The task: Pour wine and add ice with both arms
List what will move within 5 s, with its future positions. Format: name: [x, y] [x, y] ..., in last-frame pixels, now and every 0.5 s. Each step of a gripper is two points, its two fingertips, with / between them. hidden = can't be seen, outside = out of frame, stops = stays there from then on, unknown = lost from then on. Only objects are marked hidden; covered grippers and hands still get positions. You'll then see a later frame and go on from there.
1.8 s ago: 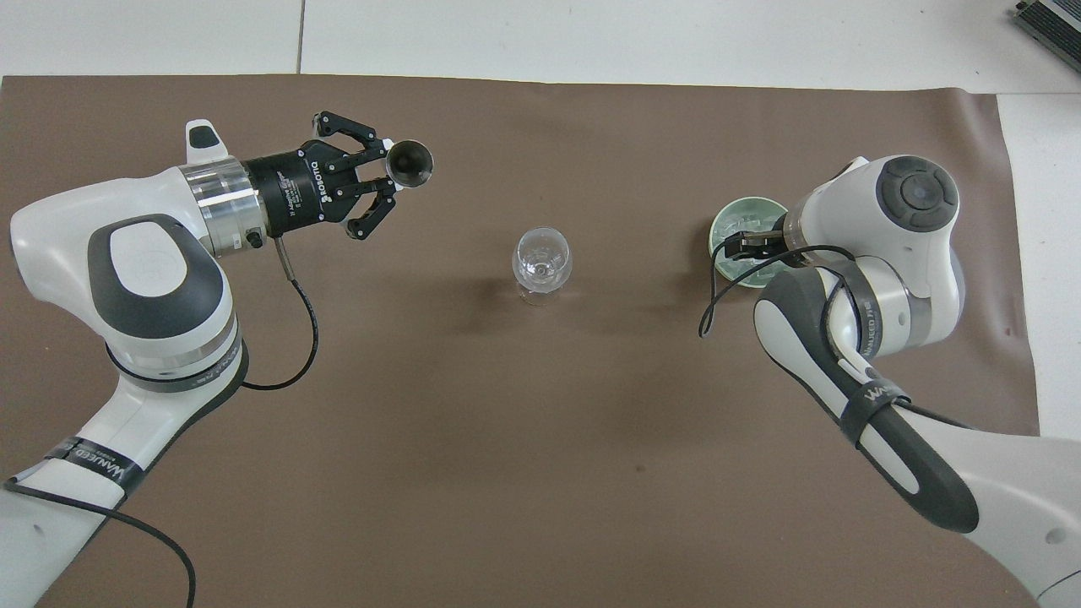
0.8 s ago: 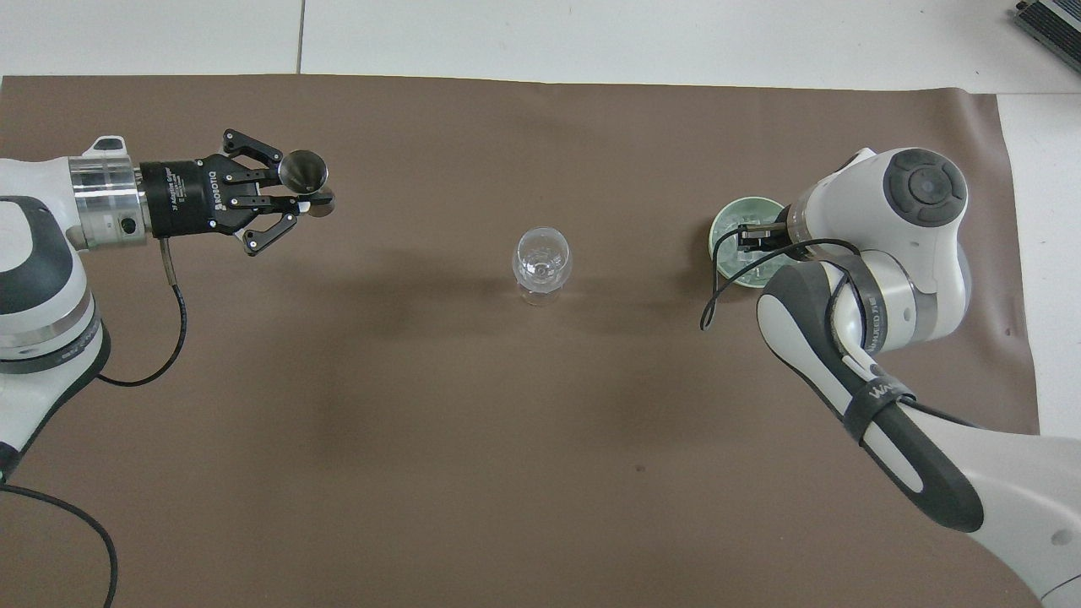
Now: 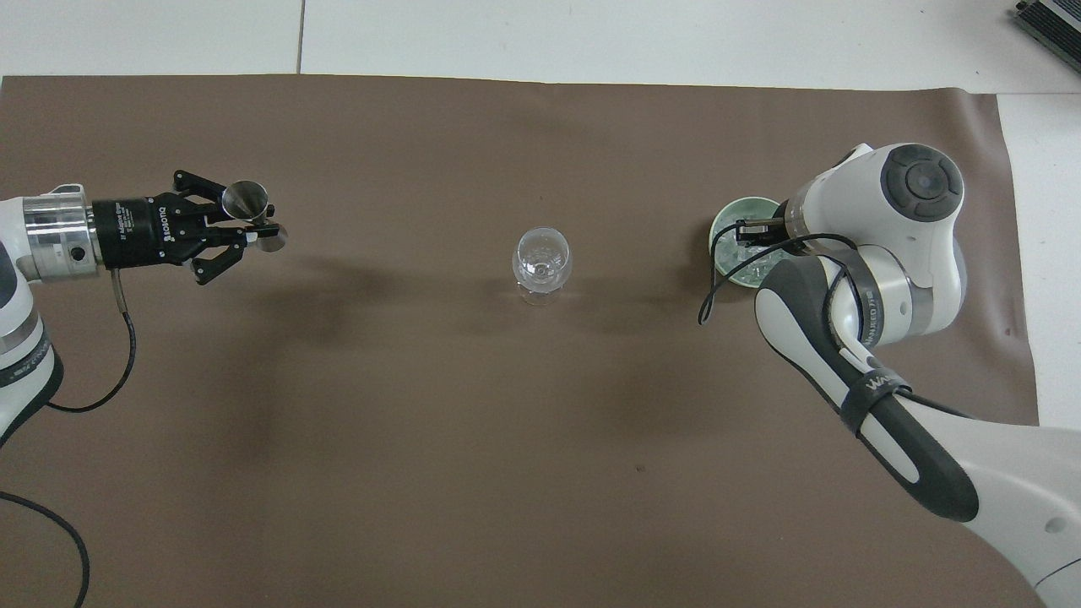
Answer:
steel jigger: [253, 211] [210, 232] [208, 255] [200, 265] [195, 267] [200, 271] [200, 272] [202, 268] [208, 268] stops
robot's left gripper: [271, 211]/[275, 226] [229, 231]/[233, 245] [228, 253]/[231, 266] [226, 262]/[230, 275] [215, 261]/[219, 274] [221, 267]/[226, 280] [221, 266]/[226, 278] [220, 260]/[225, 273] [229, 260]/[234, 272] [221, 251]/[236, 282] [204, 245]/[226, 298]
robot's right gripper: [775, 240]/[747, 240] [773, 239]/[748, 239] [772, 239]/[749, 239] [766, 241]/[746, 241] [766, 240]/[746, 240] [770, 236]/[753, 236] [775, 223]/[756, 224] [697, 210]/[677, 210] [641, 214]/[620, 215] [589, 216]/[568, 218] [579, 226]/[557, 226]

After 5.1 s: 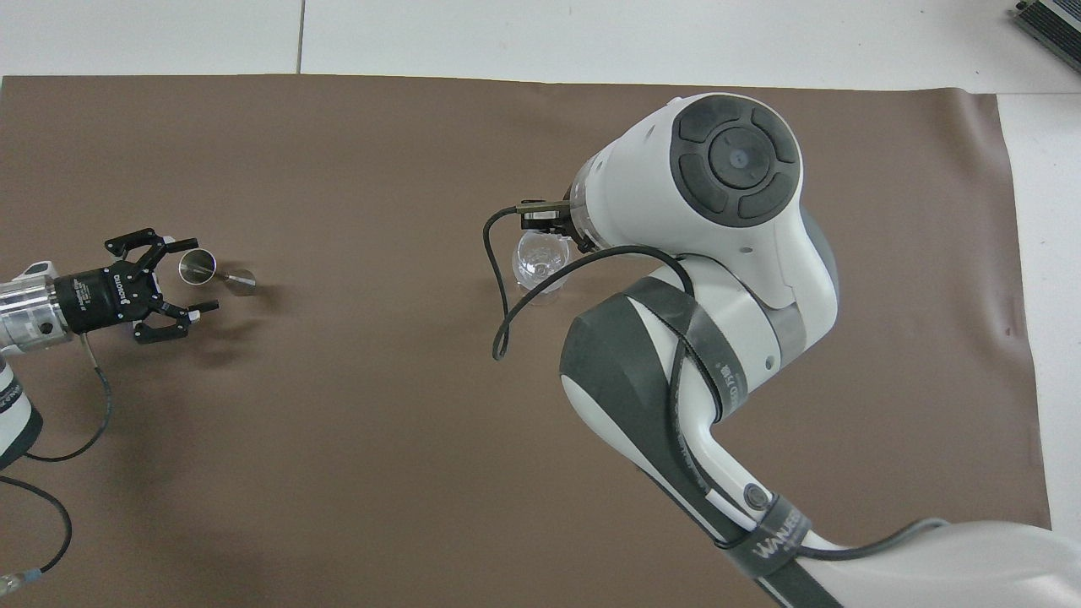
robot's left gripper: [197, 243]/[216, 299] [142, 228]/[152, 291] [110, 207]/[109, 273] [77, 188]/[60, 250] [52, 176]/[8, 230] [66, 197]/outside [104, 241]/[10, 255] [126, 265]/[29, 269] [134, 298]/[41, 299] [96, 302]/[1, 300] [86, 295]/outside
robot's right gripper: [579, 225]/[557, 224] [561, 223]/[540, 222] [550, 218]/[529, 214] [546, 226]/[526, 221] [547, 233]/[528, 227] stops

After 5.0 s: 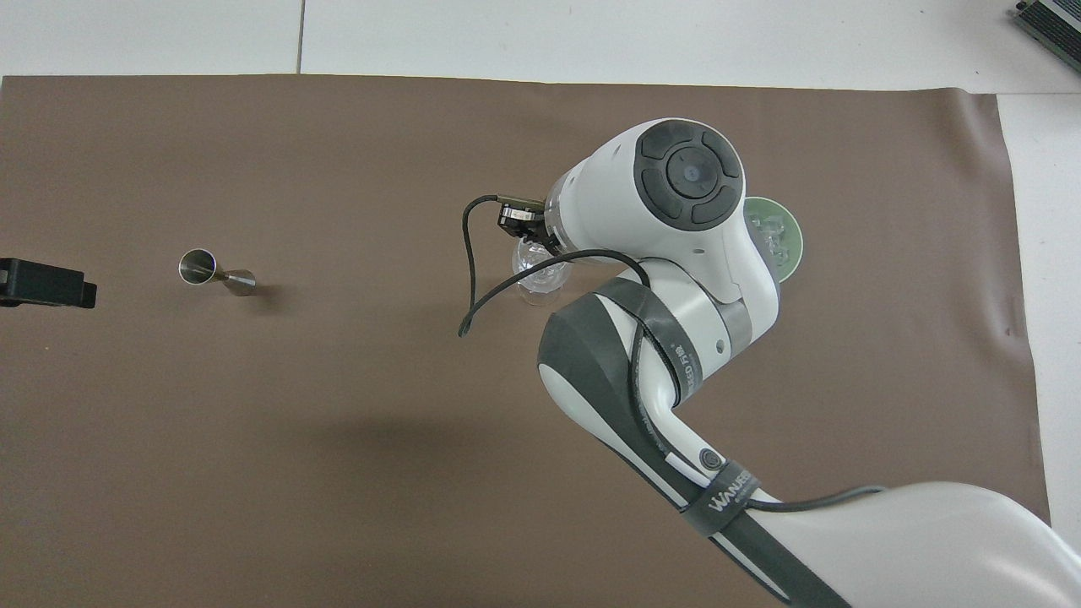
robot's left gripper: [85, 295]/outside [86, 296]/outside [89, 298]/outside [86, 297]/outside [85, 297]/outside [85, 301]/outside [88, 304]/outside [89, 304]/outside [91, 304]/outside [97, 308]/[0, 300] [102, 310]/[6, 302]
robot's right gripper: [550, 241]/[530, 235] [550, 240]/[531, 235] [552, 242]/[532, 236] [553, 242]/[533, 237] [553, 242]/[533, 237] [554, 243]/[531, 237] [554, 243]/[532, 237] [588, 243]/[566, 237] [739, 249]/[712, 247] [939, 278]/[875, 278] [1007, 296]/[916, 292]

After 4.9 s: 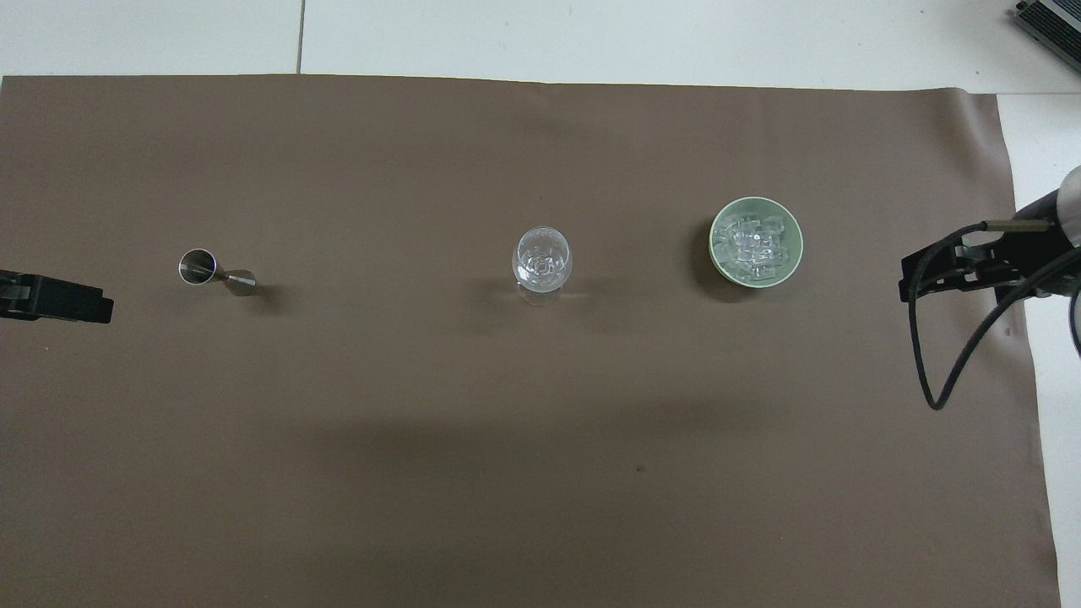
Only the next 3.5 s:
robot's right gripper: [995, 296]/[904, 292] [1045, 298]/[953, 293] [1040, 297]/[949, 294] [1038, 293]/[948, 295] [1038, 293]/[948, 295] [1044, 286]/[953, 287] [1036, 282]/[945, 284] [1058, 294]/[965, 293]

